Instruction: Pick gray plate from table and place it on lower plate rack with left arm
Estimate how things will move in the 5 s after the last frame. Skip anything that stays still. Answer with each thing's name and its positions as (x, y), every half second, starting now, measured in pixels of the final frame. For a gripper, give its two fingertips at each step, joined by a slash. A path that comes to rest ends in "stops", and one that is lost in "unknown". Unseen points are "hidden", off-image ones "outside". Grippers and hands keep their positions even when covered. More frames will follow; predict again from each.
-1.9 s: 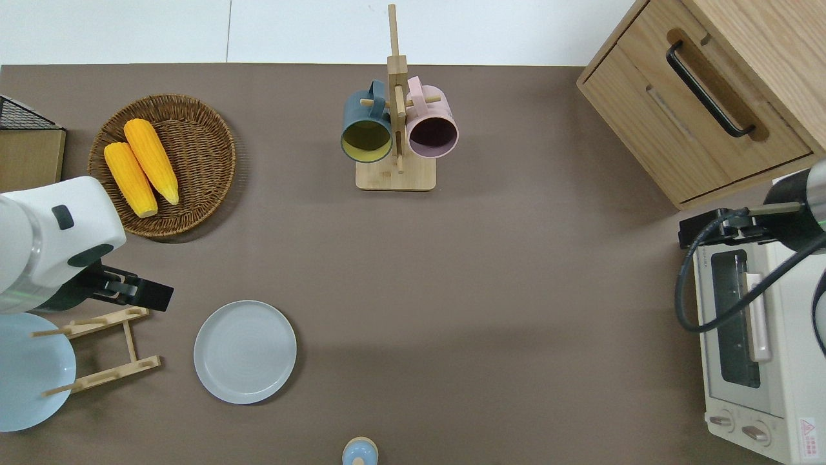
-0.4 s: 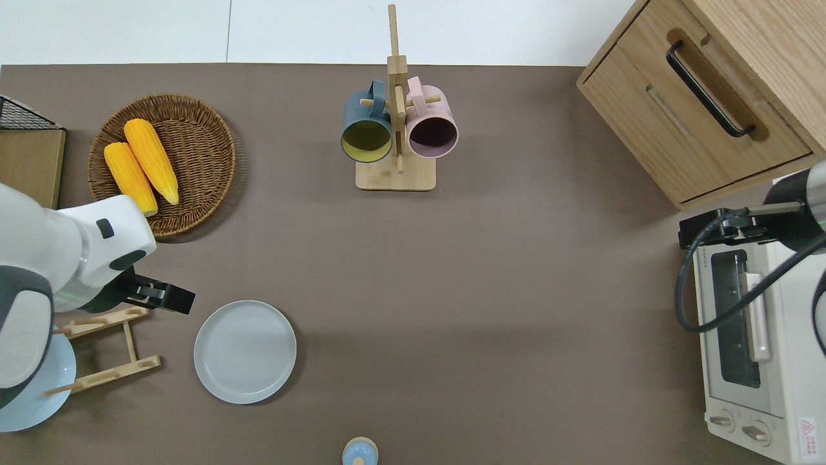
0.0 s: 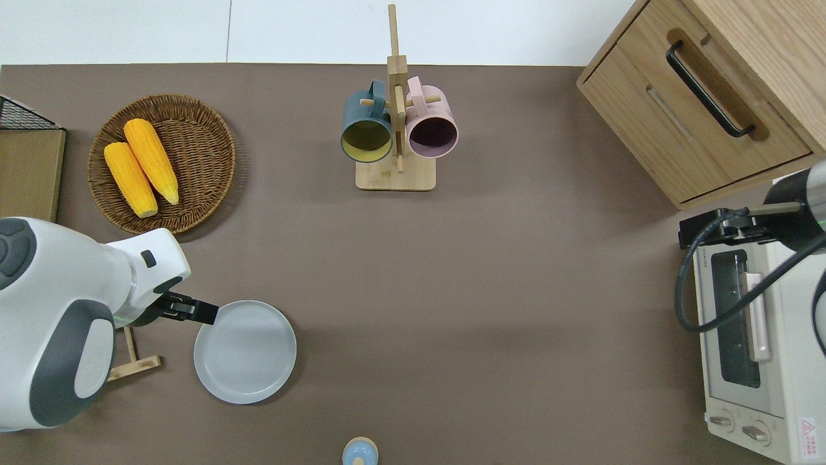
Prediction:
gray plate: (245, 351) (245, 351) (245, 351) (245, 351) (247, 349) (249, 345) (247, 341) (237, 339) (213, 337) (196, 337) (168, 338)
left gripper: (217, 310)/(213, 320) (228, 323)/(225, 332) (231, 329)/(227, 338) (238, 331)/(231, 339) (233, 331)/(228, 339) (228, 331)/(224, 338) (221, 330)/(217, 338) (206, 328)/(202, 337) (175, 320)/(170, 330) (152, 314)/(147, 327) (124, 315)/(119, 329)

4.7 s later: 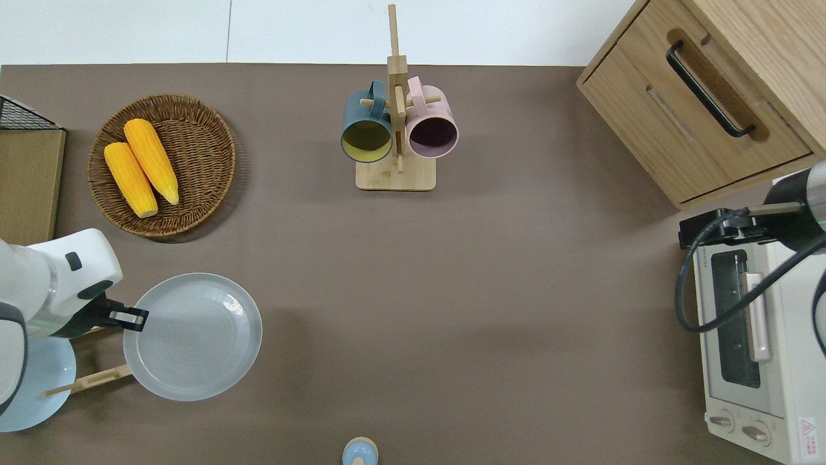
gray plate: (192, 337) (147, 339) (102, 341) (57, 346) (42, 351) hidden hidden hidden hidden hidden hidden
left gripper: (147, 314)/(142, 327) (104, 317)/(99, 330) (63, 319)/(57, 334) (37, 322)/(31, 337) (34, 323)/(28, 336) (49, 322)/(44, 333) (70, 321)/(65, 330) (82, 320)/(77, 329) (94, 320)/(88, 329) (105, 319)/(98, 328) (111, 314)/(100, 323)

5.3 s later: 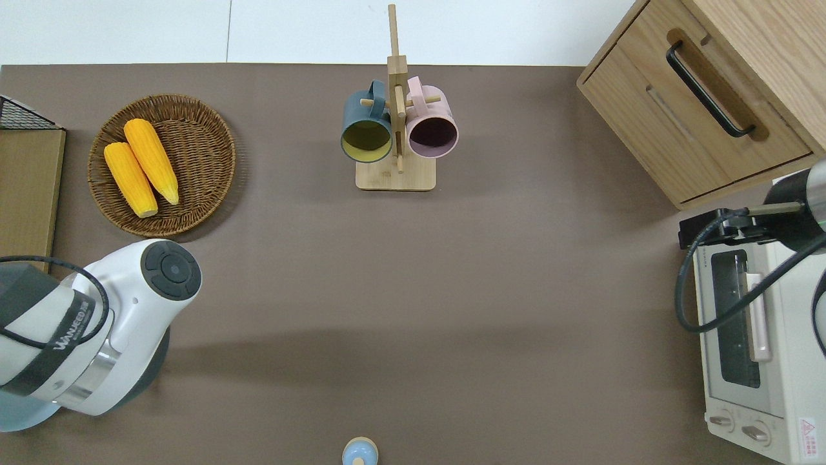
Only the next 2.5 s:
left gripper: (114, 307)/(101, 316) (153, 289)/(145, 302) (192, 271)/(190, 287) (171, 281)/(167, 297) (149, 291)/(145, 307) (129, 300)/(124, 316)

